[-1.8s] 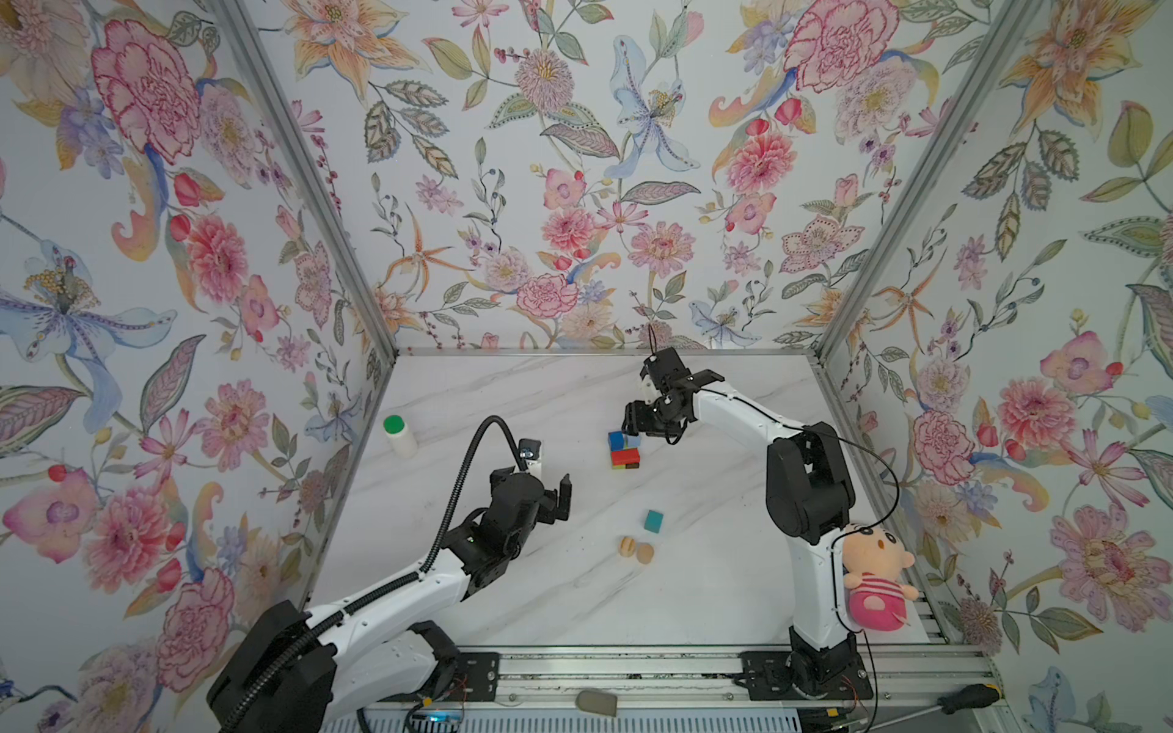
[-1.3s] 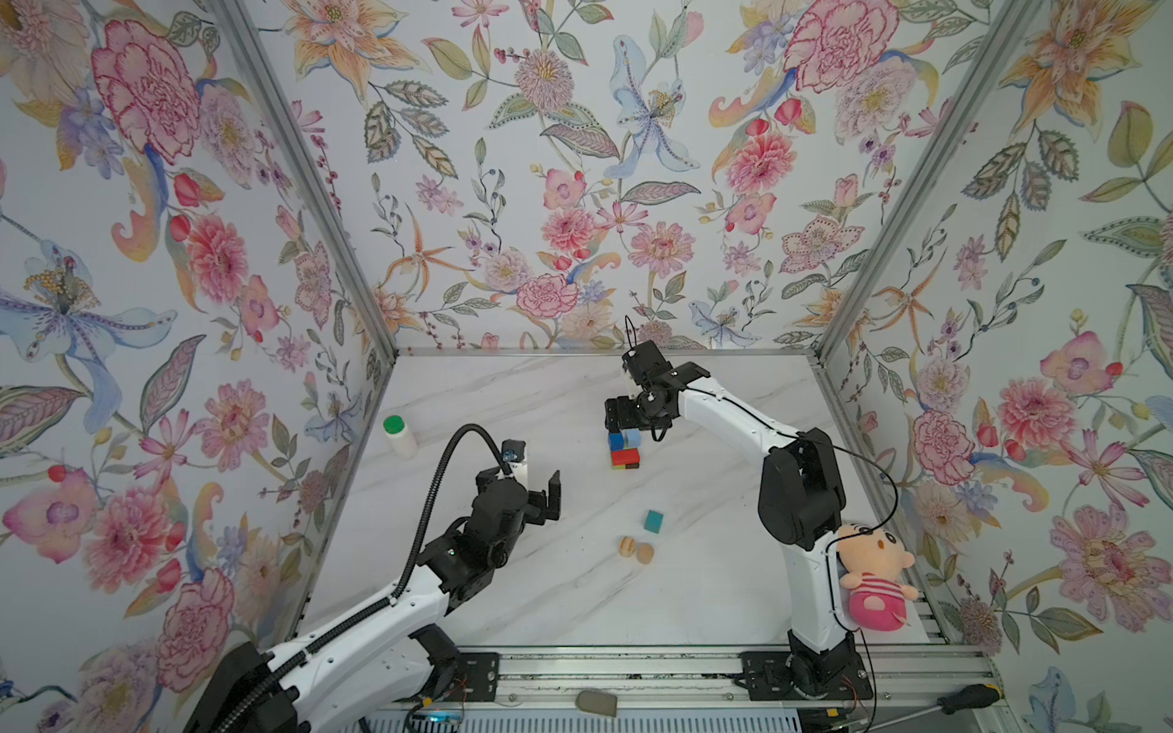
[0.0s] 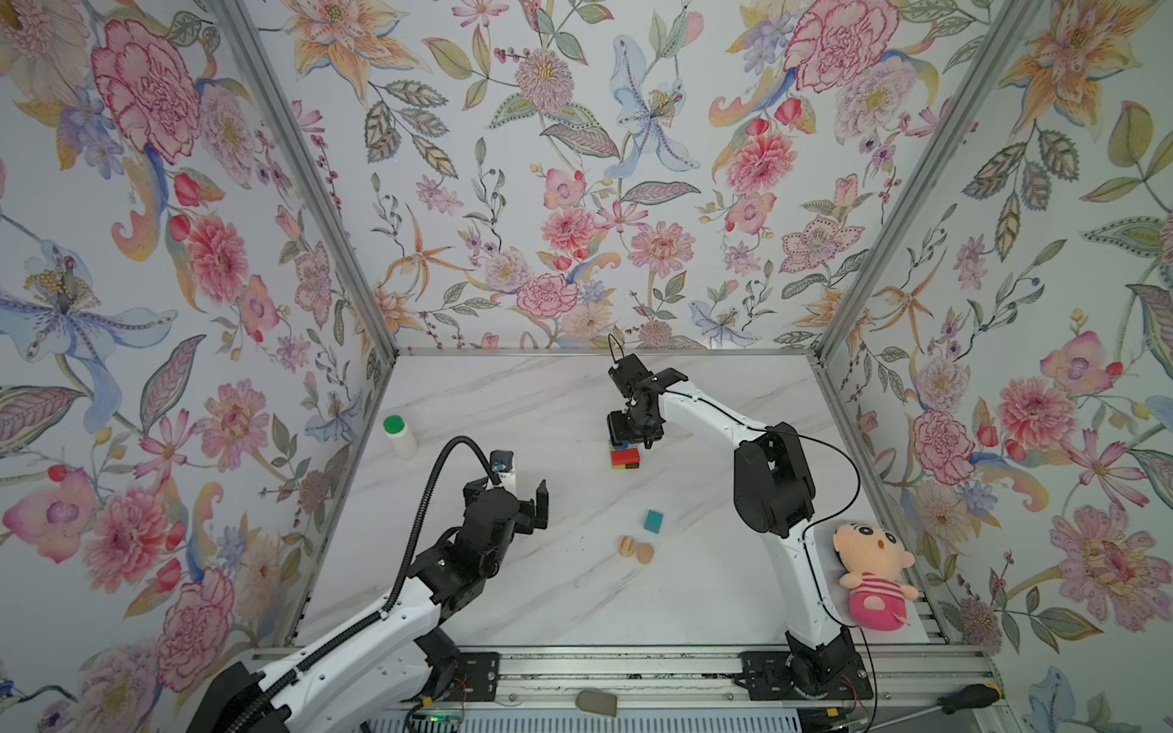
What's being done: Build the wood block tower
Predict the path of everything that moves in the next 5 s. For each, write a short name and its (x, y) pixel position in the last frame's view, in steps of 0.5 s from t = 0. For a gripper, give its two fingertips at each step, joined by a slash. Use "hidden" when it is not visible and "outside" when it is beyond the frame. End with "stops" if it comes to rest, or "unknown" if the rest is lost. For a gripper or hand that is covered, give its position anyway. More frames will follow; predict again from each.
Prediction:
robot's left gripper: (494, 477)/(543, 483) (492, 479)/(542, 484) (489, 480)/(540, 485) (490, 480)/(540, 485) (490, 479)/(540, 484) (517, 491)/(565, 501) (526, 511)/(575, 522) (517, 516)/(566, 526) (518, 506)/(566, 515) stops
robot's right gripper: (613, 441)/(637, 438) (610, 440)/(635, 437) (609, 439)/(633, 436) (606, 441)/(636, 436) (612, 430)/(646, 425) (656, 479)/(687, 476) (659, 501)/(688, 499) (645, 514)/(671, 512) (643, 518)/(668, 518) (640, 517)/(659, 517) (637, 516)/(655, 516)

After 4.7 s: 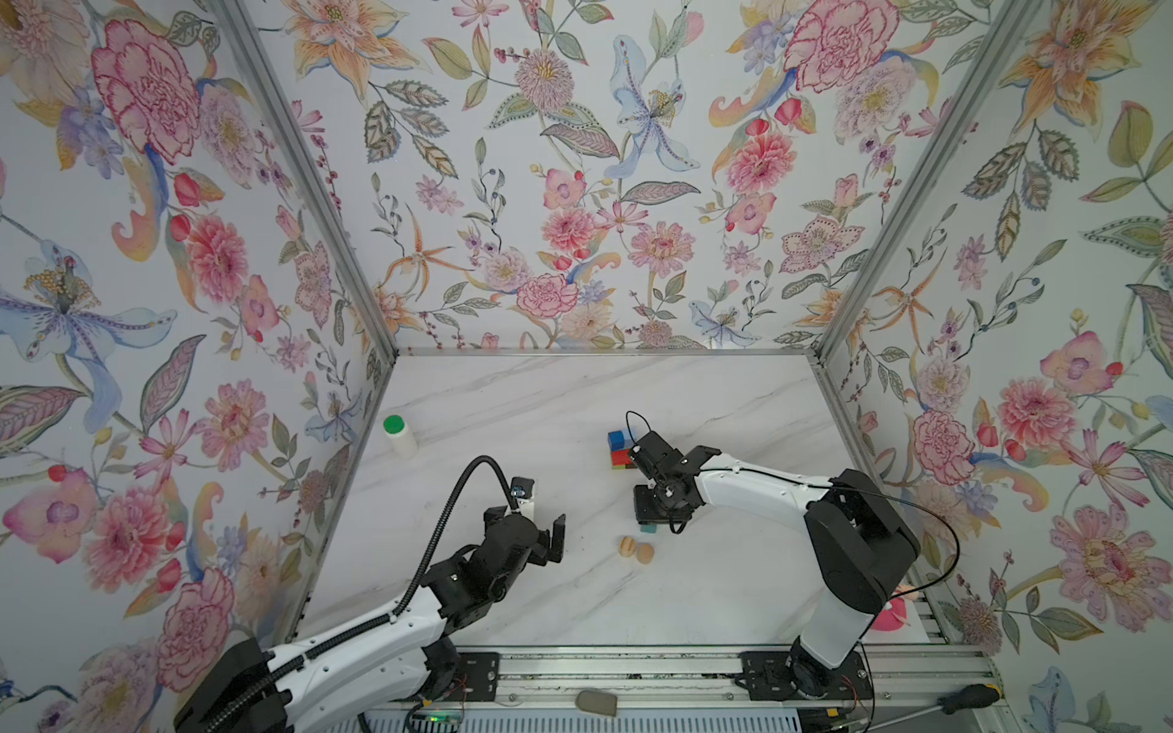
teal cube: (649, 522) (649, 522) (649, 522) (636, 482) (627, 464) (621, 453) stops
robot's left gripper: (516, 507)/(563, 517) (515, 505)/(562, 515) (513, 505)/(560, 515) (506, 504)/(554, 513) (502, 493)/(550, 499) stops
robot's right gripper: (639, 517)/(657, 517) (639, 518)/(657, 518) (641, 516)/(655, 516) (630, 479)/(643, 479) (616, 451)/(629, 450) (615, 452)/(628, 451) (614, 447)/(627, 447) stops

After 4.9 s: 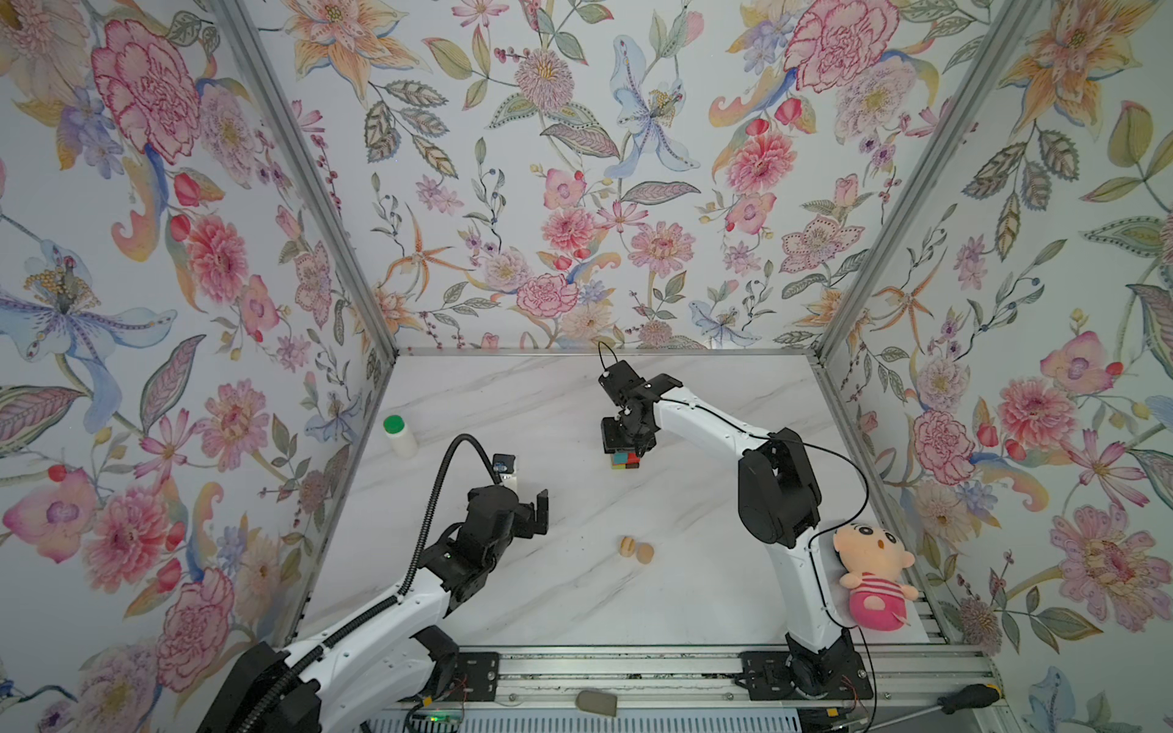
robot's right gripper: (606, 449)/(628, 448) (614, 441)/(636, 440) (614, 467)/(636, 465) (603, 468)/(624, 466) (601, 464)/(623, 463) (598, 468)/(620, 466) (593, 472)/(625, 467) (614, 485)/(650, 479) (627, 487)/(661, 483) stops

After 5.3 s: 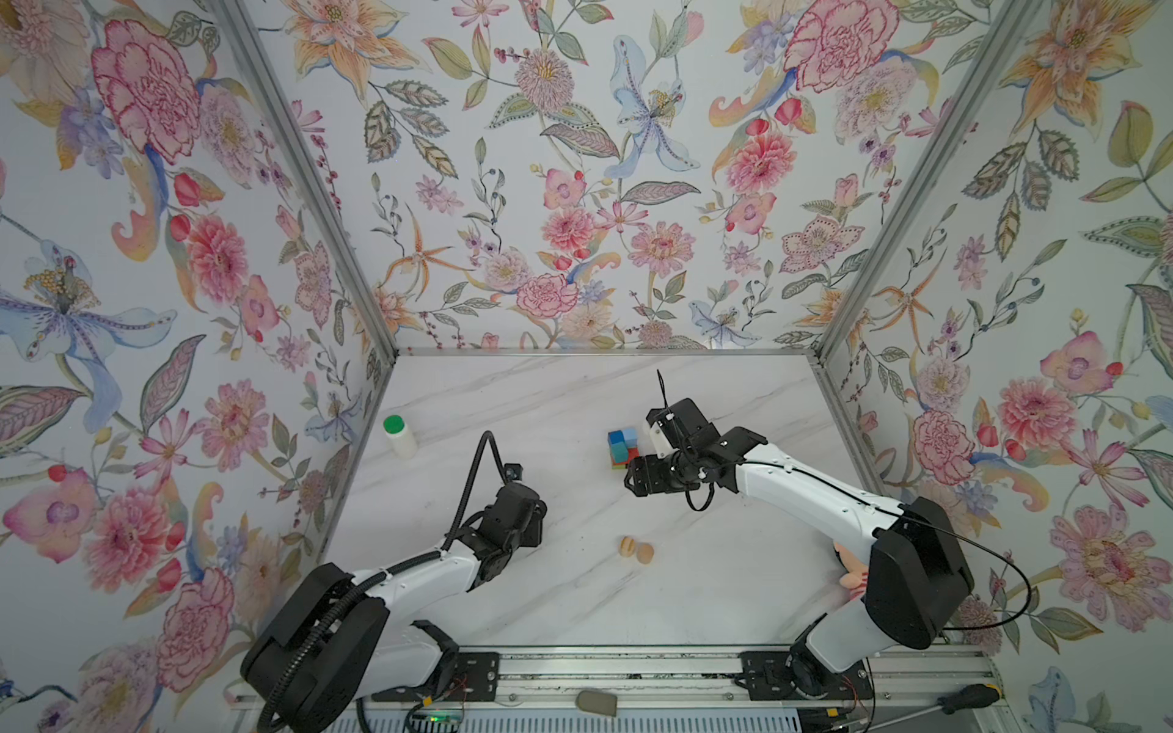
robot's left gripper: (508, 513)/(537, 514) (517, 514)/(531, 514) (530, 505)/(544, 506) (574, 495)/(588, 497) (608, 495)/(622, 498) (614, 495)/(629, 499) (610, 491)/(636, 498) (568, 479)/(601, 487) (525, 497)/(572, 506) stops
robot's right gripper: (626, 483)/(660, 480) (629, 484)/(664, 480) (641, 485)/(676, 483) (664, 487)/(698, 488) (681, 489)/(715, 492) (684, 490)/(719, 494) (685, 490)/(719, 494) (658, 490)/(691, 493) (614, 495)/(645, 496) (609, 495)/(637, 497) (607, 493)/(631, 496)

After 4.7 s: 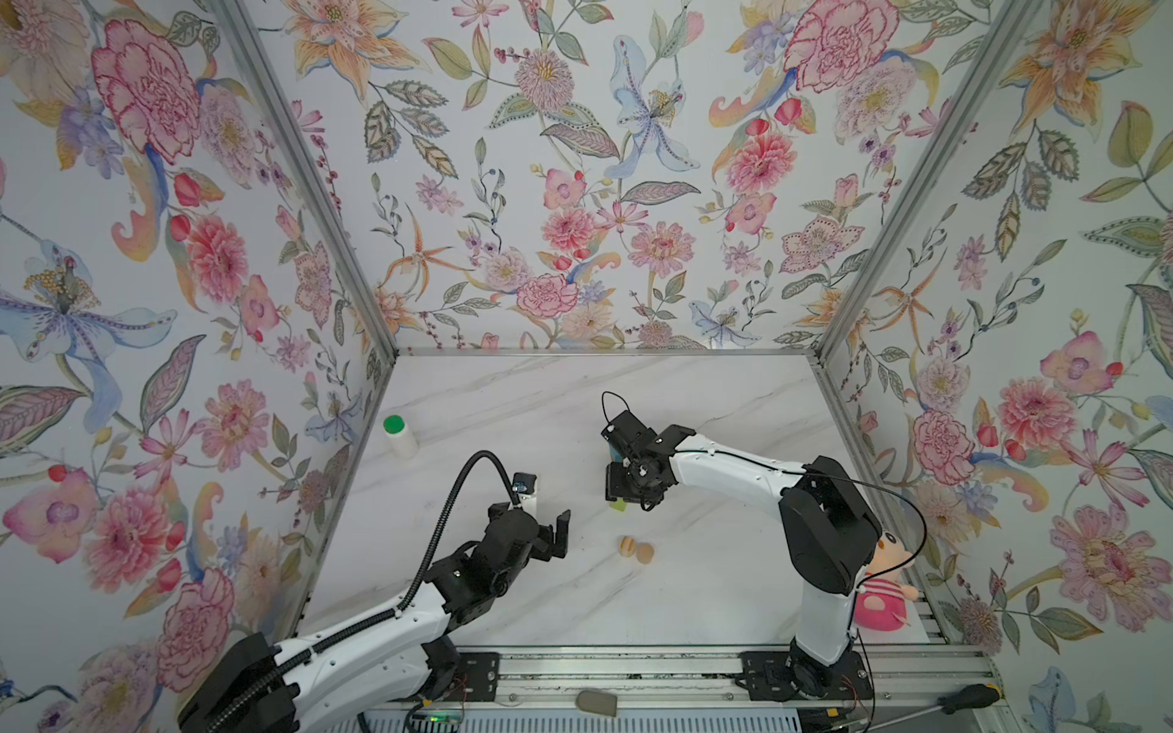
lime green cube: (619, 500) (619, 500) (621, 500) (621, 500) (621, 500) (621, 497) (633, 478) (648, 454) (646, 449) stops
robot's left gripper: (522, 503)/(568, 513) (517, 500)/(563, 510) (515, 500)/(561, 510) (514, 499)/(560, 509) (513, 499)/(560, 509) (511, 500)/(558, 510) (514, 499)/(561, 508) (523, 487)/(570, 496) stops
robot's right gripper: (608, 494)/(635, 497) (608, 492)/(631, 495) (611, 496)/(632, 499) (613, 496)/(629, 498) (613, 497)/(629, 498) (614, 496)/(627, 496) (636, 467)/(649, 468) (647, 446)/(659, 447) (641, 448)/(653, 449) stops

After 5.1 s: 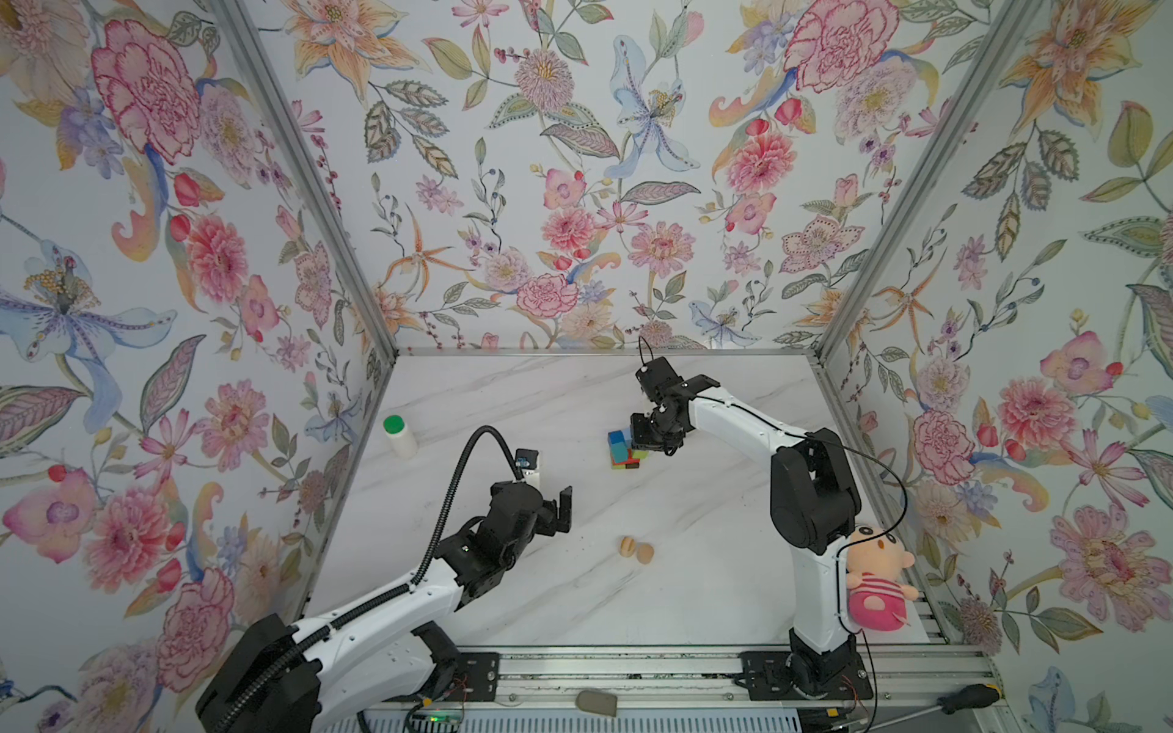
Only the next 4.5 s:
robot's left gripper: (523, 482)/(570, 489) (523, 482)/(570, 489) (521, 481)/(569, 488) (520, 481)/(567, 487) (518, 478)/(566, 485) (512, 481)/(560, 487) (502, 483)/(550, 488) stops
robot's right gripper: (634, 446)/(645, 446) (632, 446)/(644, 446) (629, 442)/(642, 443) (626, 444)/(643, 445) (620, 444)/(647, 446) (611, 446)/(641, 445) stops

